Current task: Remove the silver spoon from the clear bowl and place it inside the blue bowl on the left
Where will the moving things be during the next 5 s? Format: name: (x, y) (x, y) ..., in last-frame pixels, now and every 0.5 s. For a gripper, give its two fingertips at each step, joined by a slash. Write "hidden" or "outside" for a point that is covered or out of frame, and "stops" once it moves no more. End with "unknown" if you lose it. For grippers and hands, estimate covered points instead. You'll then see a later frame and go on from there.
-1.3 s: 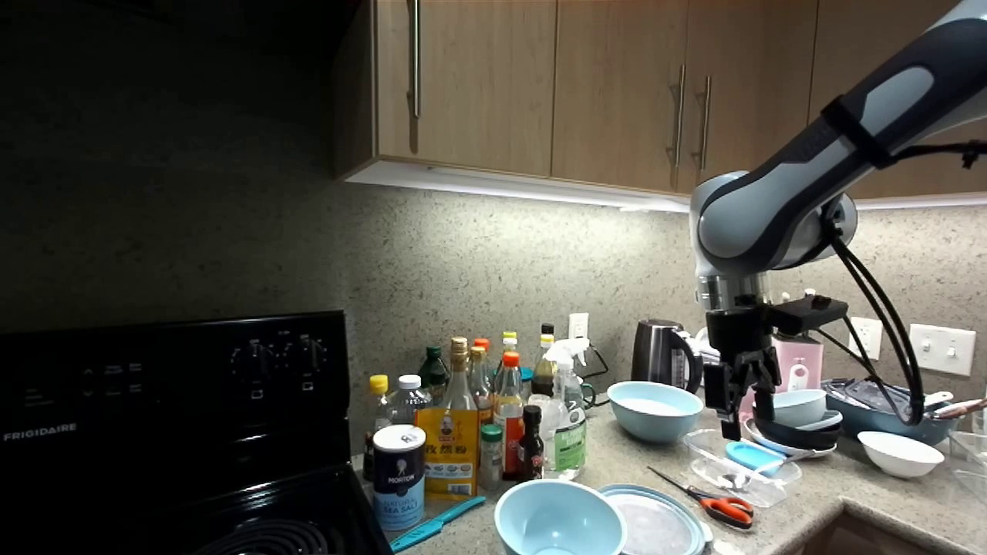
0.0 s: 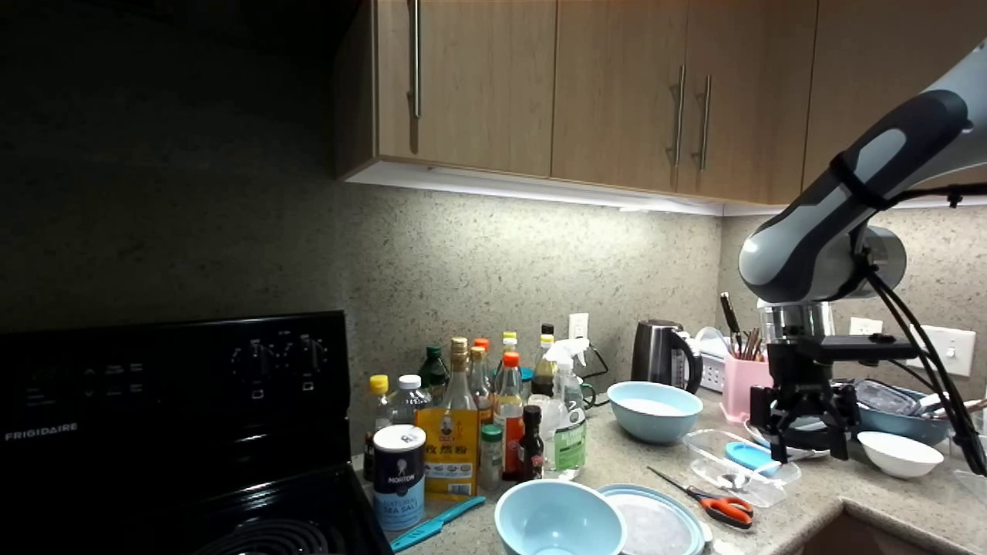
gripper: (839, 458)/(783, 462) (845, 460)/(789, 463) (874, 472)/(816, 474) (875, 477)/(818, 480) (856, 467)/(806, 474) (853, 469)/(804, 475) (843, 458)/(794, 460) (839, 457)/(791, 461) (837, 455)/(790, 458) (838, 454)/(788, 455) (831, 460)/(793, 461)

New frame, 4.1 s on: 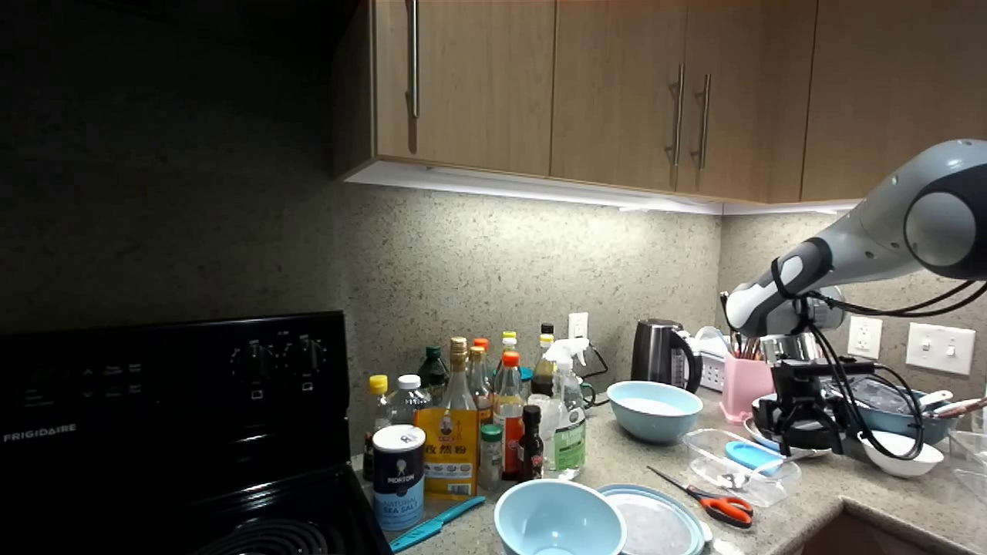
silver spoon: (763, 469) (763, 469) (766, 469) (768, 466) (769, 463) (784, 448) (789, 423) (770, 416) (744, 420) (729, 426) (741, 428)
clear plastic bowl: (740, 466) (740, 466) (746, 468) (750, 469) (752, 469) (760, 470) (781, 476) (791, 479) stops
gripper: (837, 454)/(789, 456) (837, 454)/(787, 456) (830, 460)/(794, 461) (820, 450)/(803, 450) (813, 439)/(801, 439) (792, 408)/(786, 408) (774, 367)/(772, 367) (760, 361)/(759, 361) (708, 362)/(707, 362) (715, 370)/(714, 370) (729, 374)/(727, 374)

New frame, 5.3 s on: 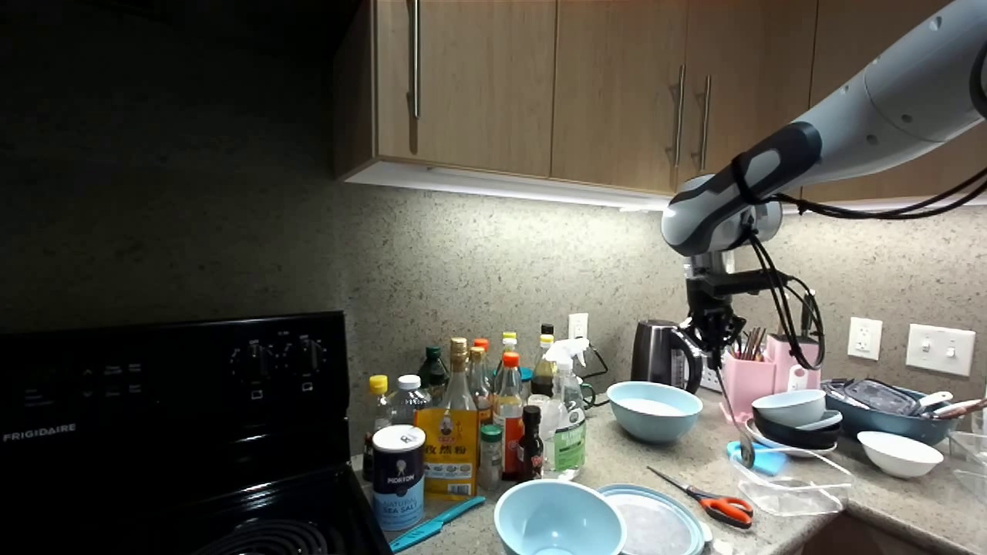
silver spoon: (736, 426) (689, 408) (677, 396) (650, 394) (602, 383) (596, 385) (559, 402) (545, 408) (529, 427) (517, 434) (517, 432)
gripper: (716, 368)/(715, 368) (657, 359)/(656, 360) (638, 355)/(638, 355) (617, 352)/(617, 353) (585, 342)/(584, 342) (572, 344)/(572, 345) (534, 363)/(533, 364) (526, 365)/(526, 366) (506, 386)/(506, 387) (495, 391)/(495, 392) (465, 433)/(465, 434)

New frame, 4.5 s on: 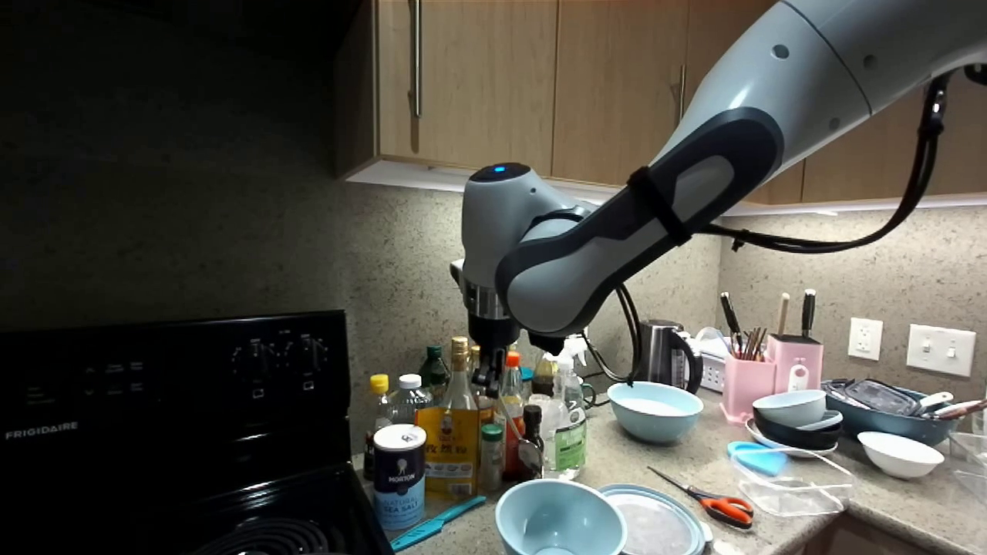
silver spoon: (517, 435) (517, 432) (517, 429) (527, 401) (525, 420) (516, 456) (508, 487) (507, 472) (508, 450) (511, 448) (517, 458)
light blue empty bowl: (560, 524) (564, 527) (568, 530) (568, 530) (568, 530) (564, 532) (557, 534) (572, 539) (587, 538) (571, 541) (579, 538)
gripper: (492, 393)/(491, 394) (465, 436)/(465, 437) (490, 401)/(490, 402) (498, 367)/(498, 369) (498, 379)/(498, 380) (469, 452)/(469, 454) (473, 465)/(472, 466) (474, 442)/(474, 443) (468, 425)/(468, 427) (470, 420)/(470, 421) (480, 427)/(479, 428)

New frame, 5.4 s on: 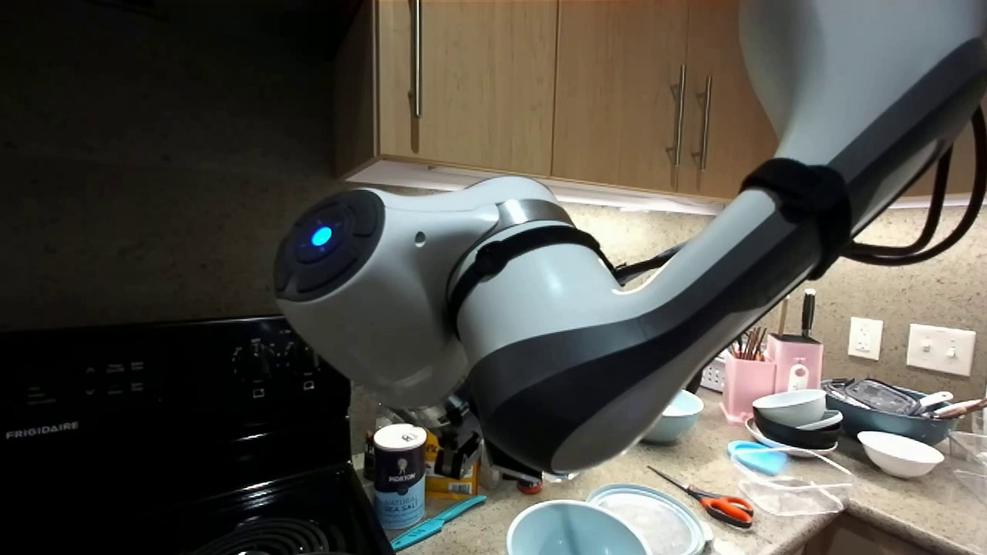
silver spoon: (510, 475) (480, 499) (479, 506) (496, 495) hidden (532, 530) (529, 537) (522, 541) (512, 513) (510, 507) (517, 527)
light blue empty bowl: (575, 541) (558, 535) (547, 533) (561, 538) (573, 543) (575, 544) (574, 544) (565, 539) (542, 525) (540, 517) (540, 515)
gripper: (484, 431)/(483, 433) (450, 464)/(449, 466) (453, 477)/(452, 478) (460, 464)/(459, 465) (475, 439)/(475, 440) (480, 451)/(479, 453) (483, 517)/(482, 519) (463, 501)/(463, 503) (476, 470)/(476, 471) (465, 469)/(464, 473) (464, 451)/(453, 486)

